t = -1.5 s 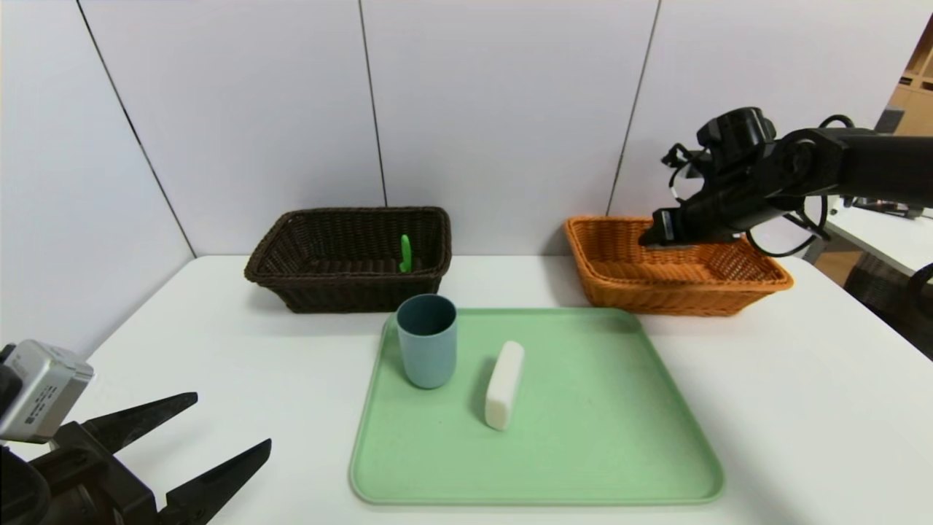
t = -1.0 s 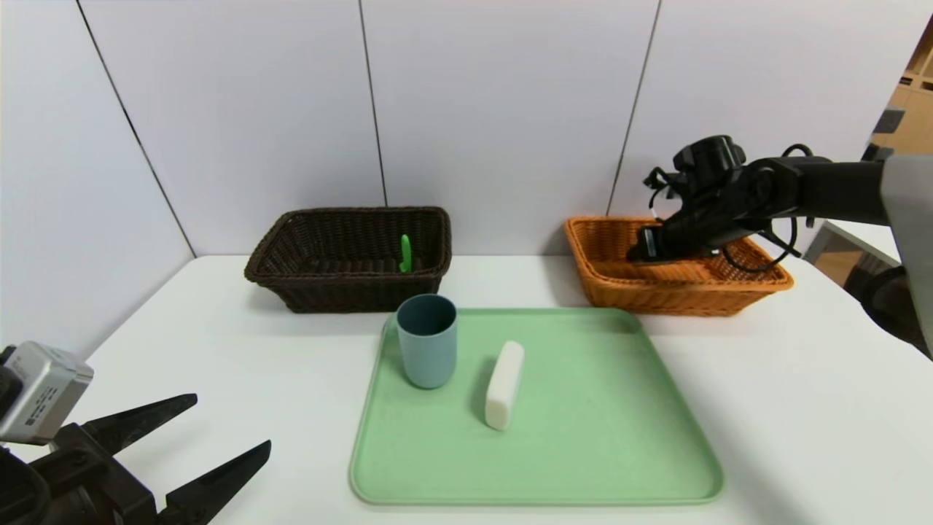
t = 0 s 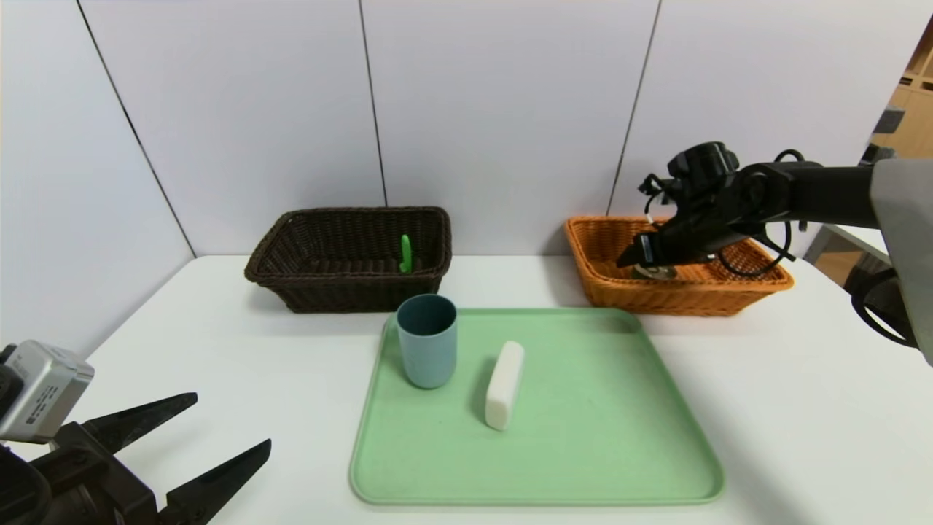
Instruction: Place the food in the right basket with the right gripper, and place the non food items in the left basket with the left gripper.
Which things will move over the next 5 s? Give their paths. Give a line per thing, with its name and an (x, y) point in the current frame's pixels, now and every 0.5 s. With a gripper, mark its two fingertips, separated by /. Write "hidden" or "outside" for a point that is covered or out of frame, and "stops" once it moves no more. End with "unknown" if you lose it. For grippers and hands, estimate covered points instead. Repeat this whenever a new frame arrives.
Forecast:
robot's left gripper: (197, 403)/(267, 444) (197, 401)/(267, 442) (197, 399)/(267, 441) (197, 397)/(267, 439) (198, 400)/(268, 443) (201, 403)/(270, 447) (249, 395)/(314, 444) (324, 380)/(385, 425) (364, 377)/(424, 416) (376, 346)/(437, 378) (392, 327)/(451, 355)
robot's right gripper: (626, 265)/(669, 261) (635, 247)/(685, 239) (654, 227)/(713, 215) (703, 248)/(771, 227) (737, 342)/(806, 307) (758, 380)/(827, 338) (762, 388)/(832, 346) (770, 411)/(839, 365) (768, 414)/(836, 367) (763, 415)/(831, 367) (758, 419)/(825, 370)

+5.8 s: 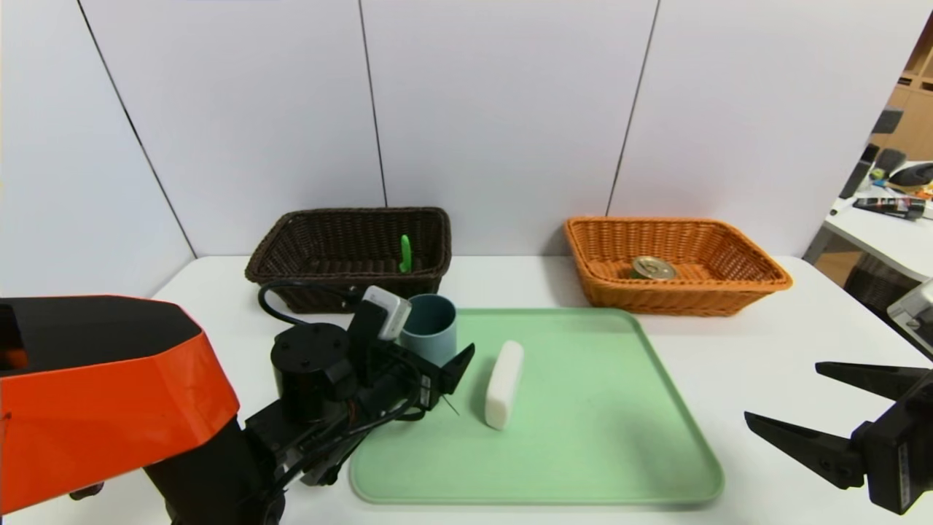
blue cup: (427, 341) (425, 332) (423, 322) (393, 266) (364, 209) (359, 203) (358, 206) (357, 209) (358, 224) (359, 238) (356, 246)
robot's left gripper: (413, 320)/(471, 348) (423, 324)/(462, 343) (418, 307)/(459, 327) (399, 270)/(442, 288) (364, 198)/(408, 212) (331, 170)/(374, 181) (347, 186)/(386, 196) (350, 197)/(386, 208) (350, 209)/(384, 219) (350, 225)/(383, 234) (349, 235)/(381, 244)

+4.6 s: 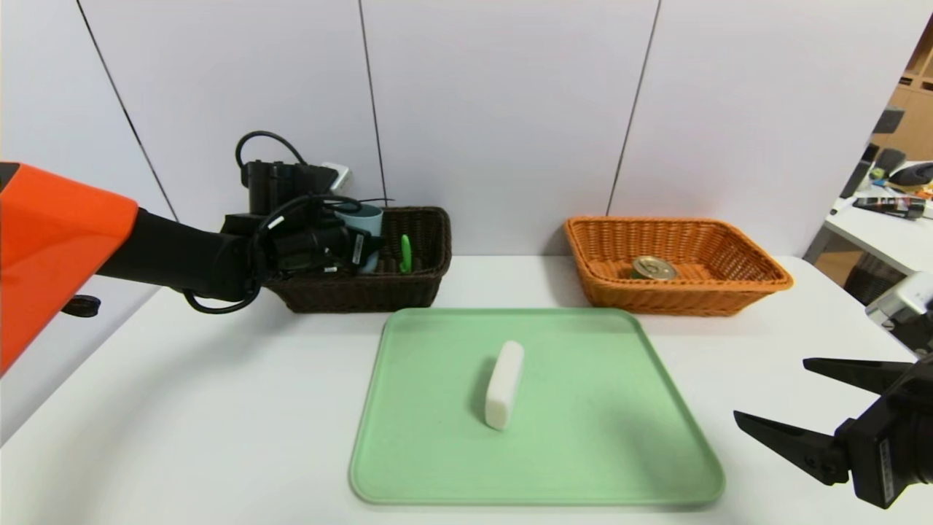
robot's left gripper: (350, 229)/(383, 238) (350, 235)/(382, 244) (344, 228)/(386, 241) (329, 214)/(378, 229) (289, 176)/(349, 195) (259, 172)/(330, 199) (321, 235)/(397, 289) (394, 289)/(481, 353) (467, 309)/(559, 366) (492, 348)/(573, 405) (479, 336)/(553, 381)

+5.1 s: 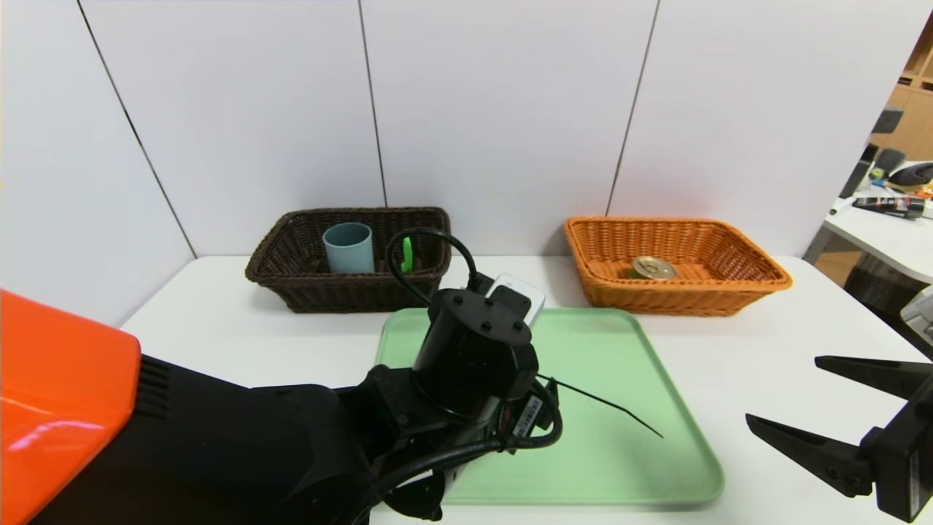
white soap bar: hidden hidden hidden hidden hidden hidden hidden hidden (329, 174) (286, 183) (293, 209)
robot's left gripper: (478, 336)/(551, 380) (469, 349)/(541, 389) (469, 364)/(539, 402) (471, 357)/(541, 391) (483, 360)/(516, 376) (490, 365)/(508, 373) (491, 320)/(511, 331) (422, 243)/(444, 251) (316, 163)/(337, 168) (275, 174)/(294, 177) (288, 197)/(305, 198)

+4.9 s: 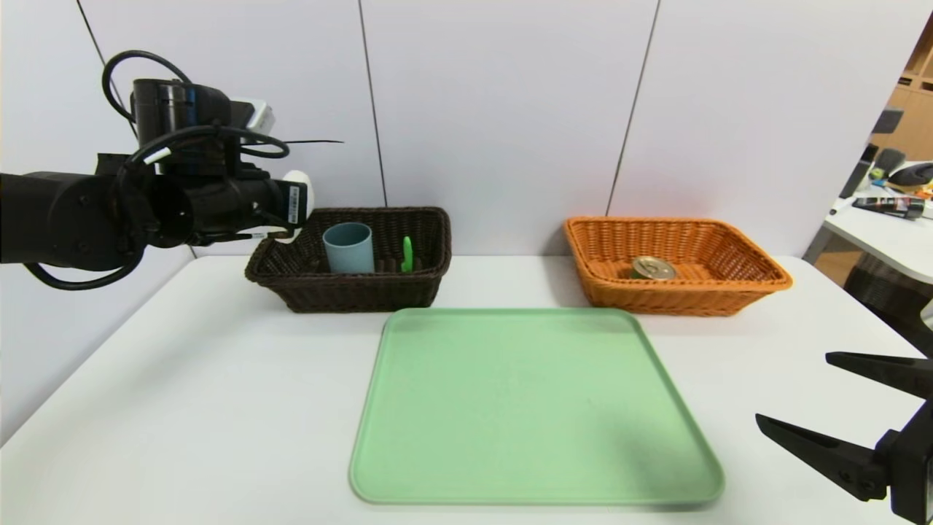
white soap bar: (292, 207) (305, 218) (300, 234) (301, 247) (302, 258) stops
robot's left gripper: (285, 196)/(302, 198) (304, 208)/(320, 210) (300, 226)/(315, 228) (298, 241)/(313, 242) (299, 247)/(316, 249) (286, 246)/(327, 250) (266, 214)/(320, 220) (221, 160)/(291, 168) (165, 193)/(249, 206) (106, 270)/(200, 282) (76, 346)/(176, 360)
robot's right gripper: (763, 422)/(828, 362) (767, 423)/(832, 362) (768, 423)/(834, 362) (768, 424)/(833, 361) (766, 420)/(831, 357) (765, 420)/(830, 357) (765, 420)/(830, 358) (766, 418)/(831, 356) (770, 413)/(838, 353) (773, 408)/(846, 350) (785, 400)/(862, 345)

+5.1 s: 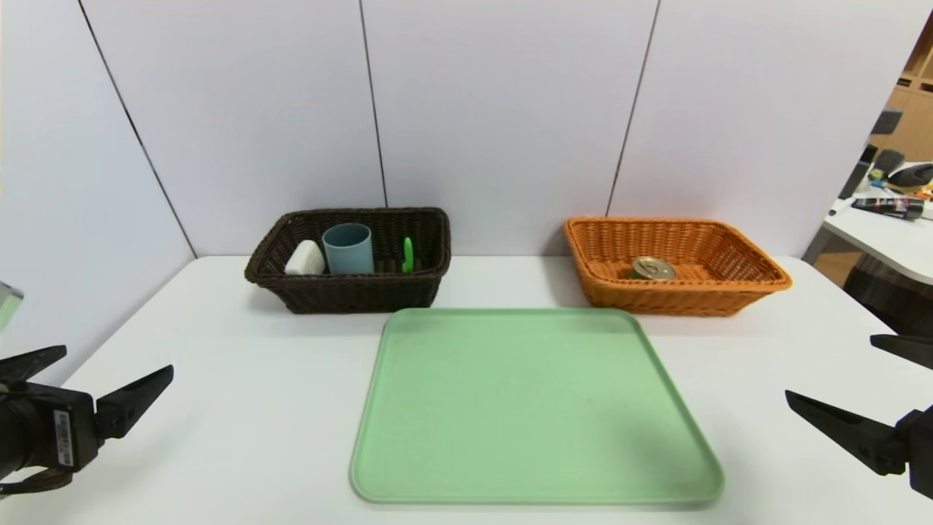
robot's left gripper: (68, 356)/(169, 371) (34, 375)/(143, 387) (11, 382)/(121, 387) outside/(101, 398) outside/(82, 436) outside/(65, 469) outside/(52, 493) outside/(59, 514) outside outside outside
robot's right gripper: (794, 398)/(875, 345) (850, 390)/outside (916, 391)/outside outside outside outside outside outside outside outside outside

